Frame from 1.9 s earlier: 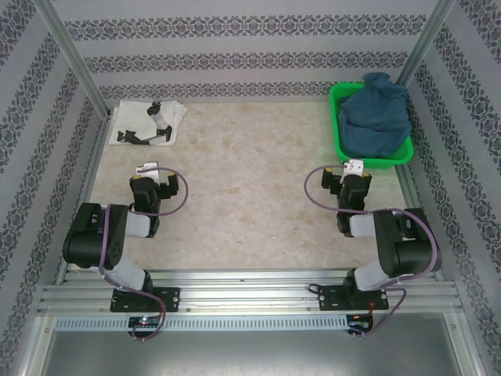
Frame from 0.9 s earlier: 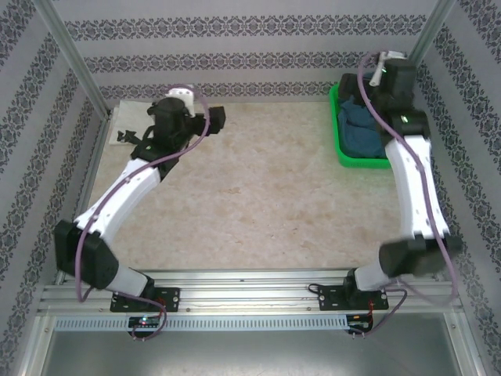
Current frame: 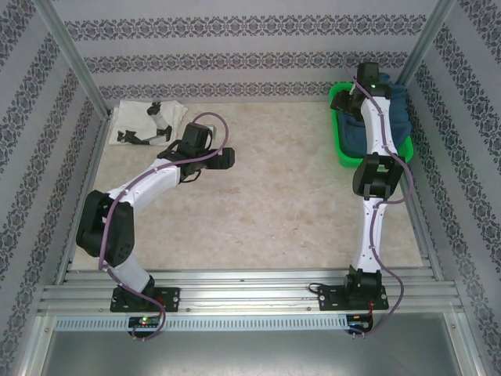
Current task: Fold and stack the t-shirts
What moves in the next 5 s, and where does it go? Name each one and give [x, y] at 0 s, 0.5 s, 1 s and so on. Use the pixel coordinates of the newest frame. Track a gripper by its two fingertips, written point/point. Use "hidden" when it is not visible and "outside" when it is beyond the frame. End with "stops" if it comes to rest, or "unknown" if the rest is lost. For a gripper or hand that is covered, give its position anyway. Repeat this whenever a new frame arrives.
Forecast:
blue t-shirt: [374, 118] [374, 118] [374, 118] [374, 118] [374, 118] [374, 118] [376, 116] [335, 95] [281, 125] [247, 174] [254, 137]
robot's left gripper: [203, 156]/[229, 157] [199, 151]/[225, 151] [201, 137]/[226, 137] [199, 141]/[225, 141] [197, 147]/[223, 148] [197, 147]/[223, 148] [196, 151]/[222, 152] [198, 133]/[224, 135] [184, 123]/[209, 130] [189, 133]/[213, 137] [184, 153]/[208, 155]
robot's right gripper: [337, 106]/[352, 112] [343, 98]/[343, 98] [351, 13]/[361, 14] [326, 110]/[344, 116] [336, 102]/[353, 109] [342, 107]/[356, 113] [346, 115]/[346, 115] [332, 19]/[332, 19] [276, 44]/[276, 44] [253, 51]/[253, 51] [209, 81]/[209, 81]

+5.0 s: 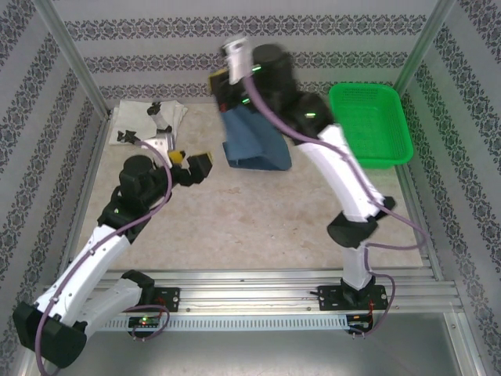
blue t-shirt: [254, 137] [233, 168] [233, 168] [233, 168] [233, 162] [233, 153] [259, 164] [262, 170] [259, 174] stops
robot's left gripper: [185, 152]/[209, 154] [156, 198]/[181, 191] [169, 219]/[184, 214] [177, 201]/[189, 197] [181, 193]/[181, 193] [174, 151]/[175, 150] [160, 138]/[160, 137] [169, 155]/[170, 155] [171, 170]/[171, 169] [166, 189]/[169, 188] [156, 190]/[173, 182]
robot's right gripper: [211, 79]/[211, 79] [168, 175]/[184, 172] [230, 129]/[255, 128] [275, 182]/[298, 185] [282, 176]/[298, 179] [282, 158]/[282, 158] [308, 125]/[308, 125] [293, 136]/[308, 143] [284, 193]/[306, 199] [279, 223]/[297, 229] [280, 230]/[293, 233]

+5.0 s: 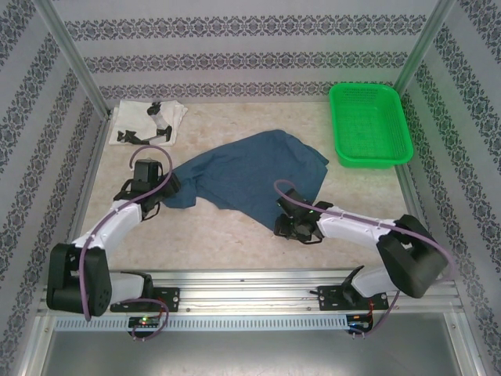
blue t-shirt: [256, 176] [253, 175] [254, 174] [254, 173] [256, 173] [257, 173] [257, 173] [257, 173] [254, 172] [248, 169] [262, 150]
robot's left gripper: [155, 190]/[173, 182] [156, 208]/[165, 204] [158, 209]/[170, 203] [167, 196]/[167, 196] [181, 160]/[181, 160] [197, 173]/[216, 170] [185, 166]/[199, 163] [193, 165]/[205, 163] [198, 166]/[201, 165] [184, 130]/[184, 130] [118, 85]/[119, 85]
robot's right gripper: [280, 231]/[292, 233] [298, 219]/[298, 219] [301, 215]/[301, 215] [302, 214]/[302, 214] [313, 202]/[313, 202] [313, 202]/[313, 202] [313, 203]/[313, 203] [313, 205]/[313, 205] [313, 206]/[313, 206] [322, 180]/[322, 180] [385, 112]/[385, 112]

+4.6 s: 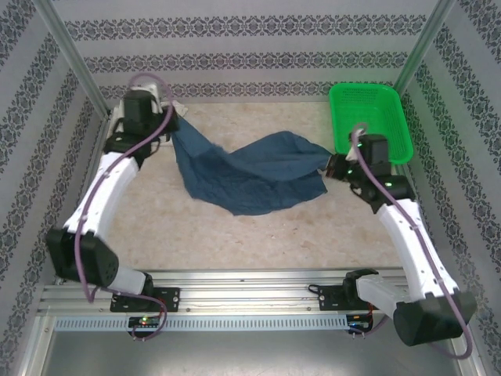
blue t-shirt: [247, 168] [266, 145] [271, 128] [260, 84] [247, 60] [241, 121] [239, 162] [241, 174] [233, 189] stops
robot's left gripper: [172, 113]/[172, 113] [112, 81]/[112, 80] [122, 42]/[123, 41] [144, 27]/[145, 27] [110, 18]/[110, 17] [138, 164]/[138, 164] [133, 192]/[133, 192] [135, 217]/[135, 216] [117, 229]/[123, 218] [112, 218]/[120, 202] [110, 209]/[122, 186]
robot's right gripper: [331, 163]/[332, 163] [395, 102]/[395, 102] [393, 66]/[393, 66] [367, 7]/[367, 7] outside [328, 145]/[328, 145] [340, 187]/[340, 187] [343, 217]/[343, 217] [354, 219]/[362, 235] [326, 200]/[339, 213] [319, 181]/[325, 185]

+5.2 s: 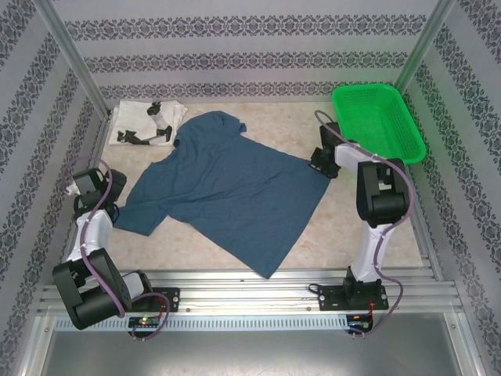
blue t-shirt: [233, 190] [233, 190] [233, 190] [233, 190] [234, 181] [239, 176] stops
robot's left gripper: [103, 202]/[116, 178] [99, 200]/[113, 175] [119, 178]/[141, 160] [116, 174]/[140, 157] [116, 175]/[140, 158] [126, 190]/[149, 173] [145, 226]/[167, 210] [149, 243]/[167, 229] [143, 247]/[160, 235] [140, 251]/[155, 239] [150, 252]/[158, 247]
robot's right gripper: [319, 168]/[321, 169] [315, 147]/[324, 150] [326, 170]/[337, 173] [330, 169]/[330, 169] [329, 132]/[329, 132] [320, 111]/[331, 115] [309, 121]/[331, 128] [325, 217]/[342, 225] [321, 232]/[333, 238] [331, 235]/[331, 235] [331, 234]/[331, 234]

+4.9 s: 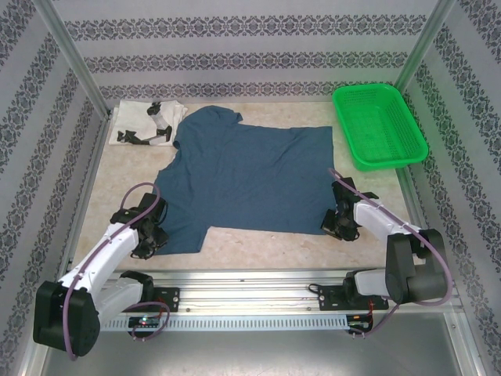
blue t-shirt: [240, 178] [240, 178] [240, 178] [240, 176] [242, 176] [248, 179] [251, 178] [252, 174] stops
robot's left gripper: [150, 252]/[157, 247] [150, 259]/[158, 253] [152, 250]/[157, 246] [157, 240]/[157, 240] [145, 224]/[145, 224] [148, 216]/[148, 216] [166, 175]/[166, 175] [174, 162]/[174, 162] [179, 159]/[179, 159] [182, 158]/[182, 158] [174, 152]/[194, 142]
robot's right gripper: [331, 234]/[331, 234] [330, 234]/[331, 234] [328, 228]/[328, 228] [328, 220]/[328, 220] [341, 217]/[341, 217] [353, 216]/[353, 216] [353, 204]/[353, 204] [351, 193]/[351, 193] [348, 186]/[348, 186] [347, 184]/[347, 184] [340, 172]/[357, 178]

